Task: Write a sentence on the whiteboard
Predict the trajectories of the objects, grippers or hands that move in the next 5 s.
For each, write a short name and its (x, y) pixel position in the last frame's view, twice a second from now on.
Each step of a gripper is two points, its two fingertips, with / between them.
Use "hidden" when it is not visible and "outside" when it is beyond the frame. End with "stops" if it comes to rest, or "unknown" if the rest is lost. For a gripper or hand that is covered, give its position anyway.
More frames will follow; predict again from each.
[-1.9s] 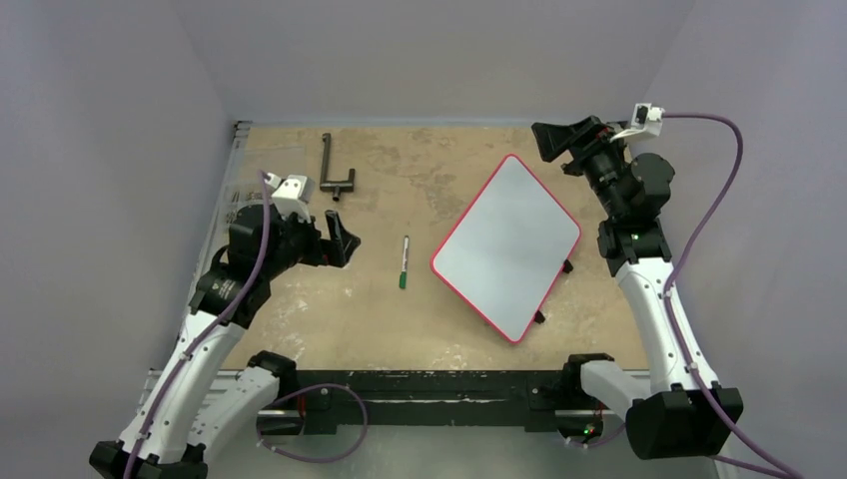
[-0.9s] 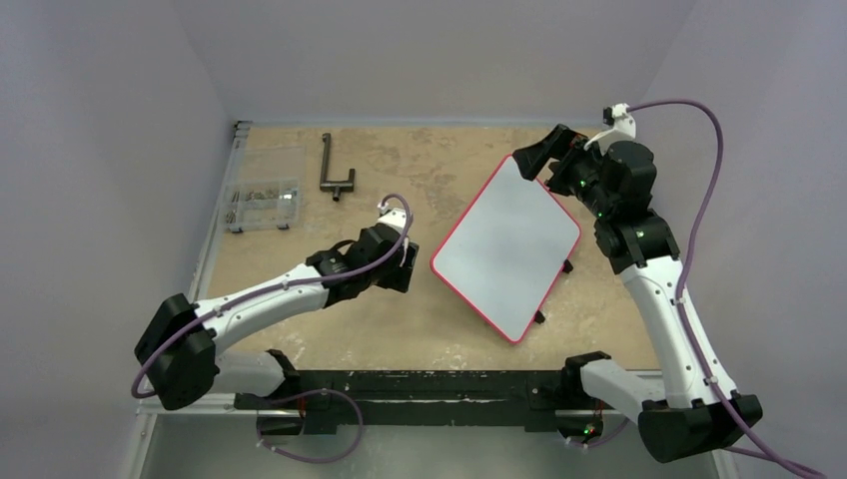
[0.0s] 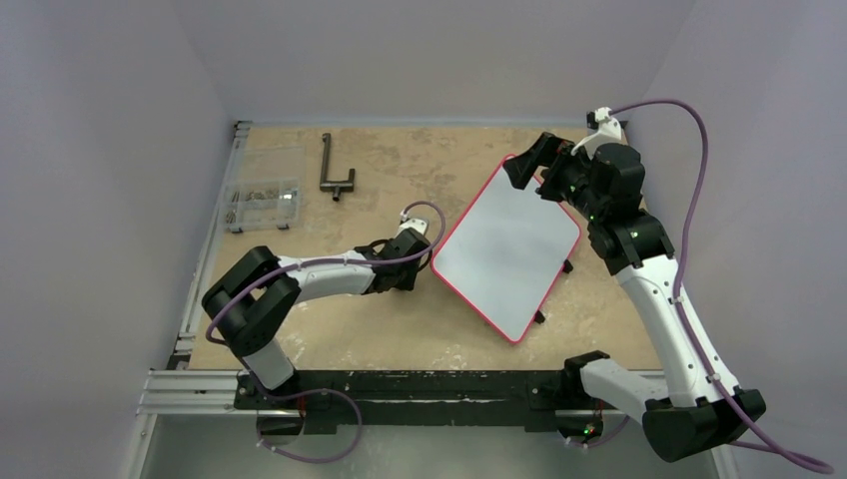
robot's left gripper: (397, 273)/(408, 277) (399, 273)/(401, 274) (381, 242)/(384, 243) (379, 225)/(381, 227) (384, 234)/(386, 237) (385, 238)/(386, 240) (383, 241)/(385, 244) (384, 243)/(385, 245) (383, 244)/(385, 247) (370, 237)/(385, 264) (389, 246)/(392, 252)
robot's right gripper: (506, 162)/(543, 170) (503, 162)/(539, 169) (464, 170)/(489, 168) (424, 204)/(435, 193) (403, 226)/(410, 218) (390, 237)/(393, 234) stops

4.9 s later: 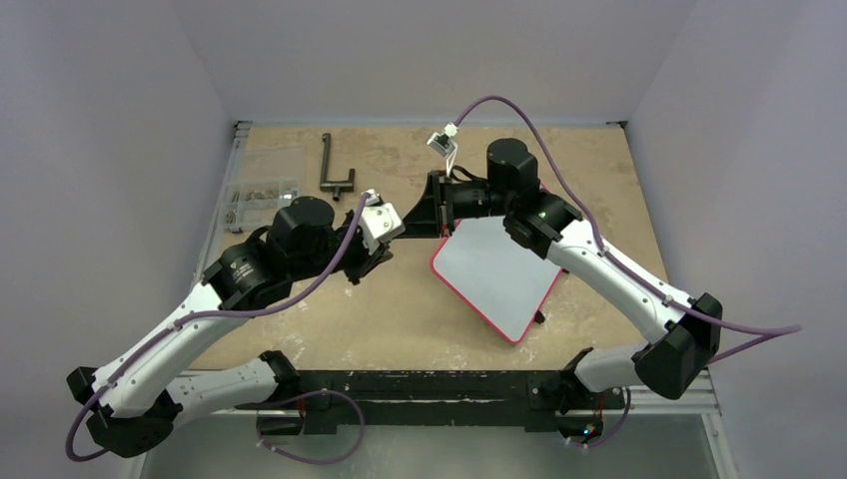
white marker pen: hidden hidden hidden hidden (429, 234) (434, 223) (451, 207) (473, 204) (486, 202) (495, 196) (505, 185)
green marker cap: hidden hidden hidden hidden (393, 253) hidden hidden hidden (372, 310) stops
robot's left gripper: (388, 246)/(392, 252) (392, 249)/(394, 255) (392, 250)/(394, 256) (392, 249)/(394, 254) (404, 247)/(406, 252) (382, 274)/(383, 279) (365, 268)/(369, 271) (356, 296)/(360, 297) (352, 298)/(372, 300) (361, 291)/(394, 297) (417, 259)/(443, 266)
robot's right gripper: (392, 233)/(393, 233) (394, 236)/(395, 234) (395, 237)/(395, 236) (394, 238)/(395, 237) (415, 231)/(415, 230) (442, 211)/(443, 210) (452, 203)/(454, 201) (476, 205)/(478, 203) (483, 201)/(486, 199) (494, 195)/(497, 195) (503, 184)/(507, 184)

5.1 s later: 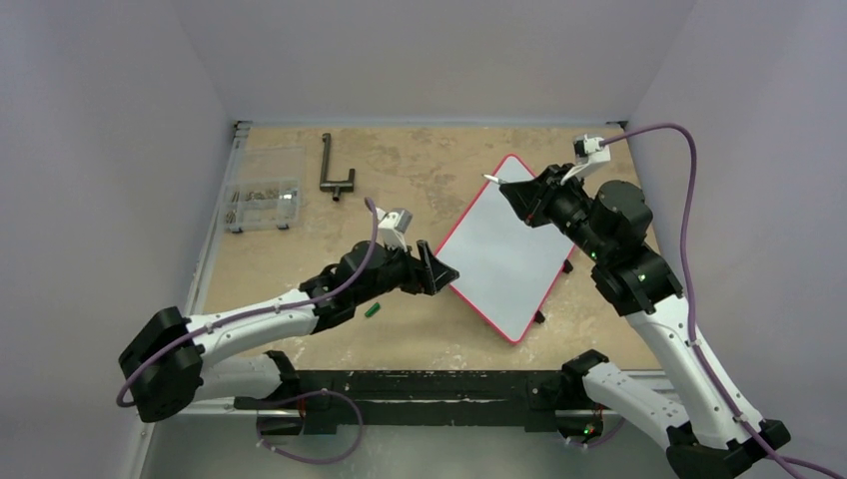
white marker pen: (506, 185) (506, 185) (506, 187) (506, 187) (505, 186) (500, 186) (477, 200) (460, 196) (448, 200) (446, 196) (447, 189)
red-framed whiteboard: (506, 247) (507, 249) (511, 250) (489, 221) (475, 197) (470, 191) stops
robot's left gripper: (434, 267)/(457, 272) (467, 278)/(476, 280) (468, 281)/(469, 282) (448, 251)/(449, 252) (433, 222)/(435, 223) (431, 218)/(433, 219) (425, 217)/(427, 217) stops
robot's right gripper: (505, 184)/(508, 183) (505, 184)/(509, 183) (506, 186)/(509, 186) (505, 186)/(509, 186) (505, 186)/(508, 185) (501, 185)/(505, 184) (475, 206)/(478, 204) (459, 197)/(462, 195) (442, 205)/(444, 203) (445, 193)/(448, 191) (445, 189)/(448, 187)

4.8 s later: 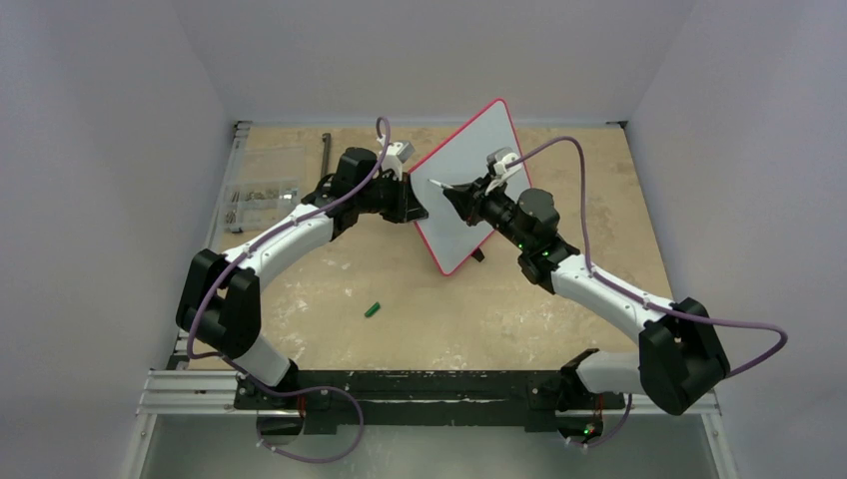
white marker pen: (449, 188) (442, 190) (438, 194) (440, 199) (443, 204) (446, 210) (446, 212) (455, 196) stops
robot's left gripper: (425, 215)/(427, 215) (425, 215)/(426, 215) (424, 215)/(426, 215) (424, 214)/(426, 215) (424, 214)/(426, 215) (425, 214)/(426, 215) (425, 214)/(427, 215) (425, 214)/(426, 214) (424, 216)/(425, 216) (413, 216)/(420, 217) (407, 220)/(419, 222)
robot's right gripper: (446, 189)/(449, 187) (443, 189)/(446, 187) (434, 197)/(437, 195) (441, 204)/(444, 202) (444, 201)/(447, 200) (445, 215)/(448, 213) (443, 225)/(446, 223) (456, 201)/(460, 200) stops

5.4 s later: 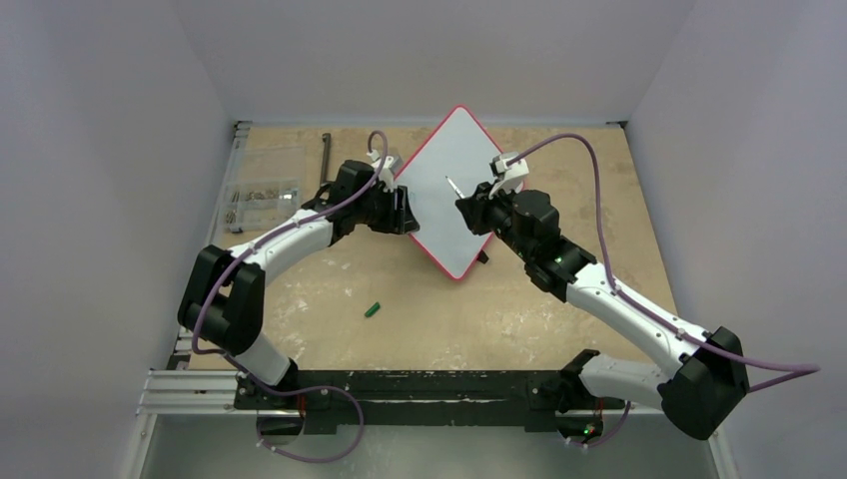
white marker pen: (459, 193) (459, 193) (459, 193) (450, 194) (438, 217) (432, 238) (430, 236) (428, 231) (425, 221) (425, 212) (426, 206)
robot's left gripper: (402, 225)/(417, 228) (397, 230)/(415, 235) (389, 231)/(416, 239) (375, 212)/(403, 224) (383, 202)/(408, 215) (400, 213)/(408, 229) (404, 223)/(408, 232) (410, 222)/(410, 224) (407, 202)/(407, 204) (402, 204)/(402, 205) (407, 198)/(407, 200)
robot's right gripper: (459, 200)/(462, 199) (459, 200)/(462, 199) (460, 201)/(463, 200) (452, 202)/(455, 201) (431, 224)/(433, 221) (424, 242)/(424, 238) (423, 240)/(423, 236) (421, 244)/(422, 226) (421, 230)/(420, 203) (417, 215)/(414, 197) (418, 208)/(414, 194)

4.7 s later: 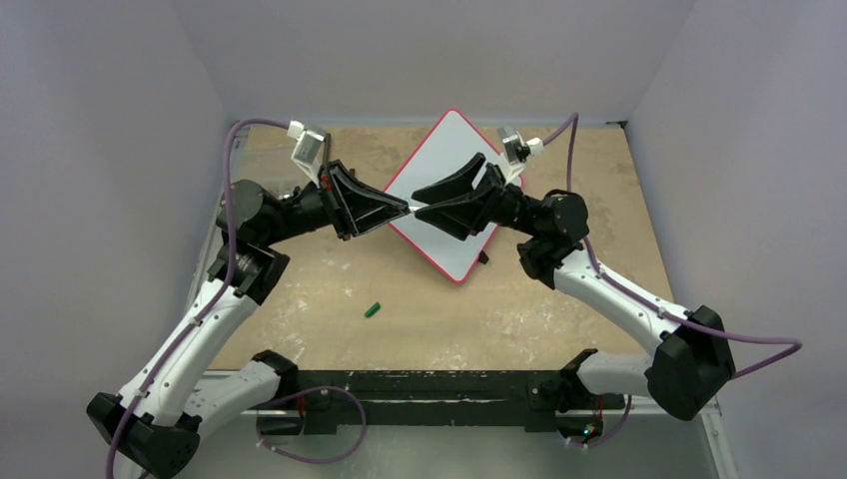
white marker pen: (426, 210) (426, 204) (426, 200) (426, 199) (425, 198) (425, 198) (425, 198) (426, 201) (433, 192) (450, 189) (459, 193)
robot's left gripper: (405, 202)/(406, 203) (407, 198)/(407, 199) (401, 189)/(401, 191) (403, 187)/(403, 188) (403, 190)/(403, 192) (401, 197)/(401, 199) (404, 198)/(404, 200) (403, 196)/(407, 204) (386, 192)/(404, 210) (394, 249)/(412, 250) (413, 244)/(424, 242)
robot's right gripper: (417, 211)/(413, 195) (418, 208)/(414, 192) (418, 210)/(413, 189) (417, 203)/(414, 188) (415, 196)/(413, 184) (411, 199)/(410, 187) (413, 200)/(412, 195) (413, 201)/(412, 198) (427, 192)/(428, 189) (449, 187)/(452, 185) (456, 192)/(459, 190)

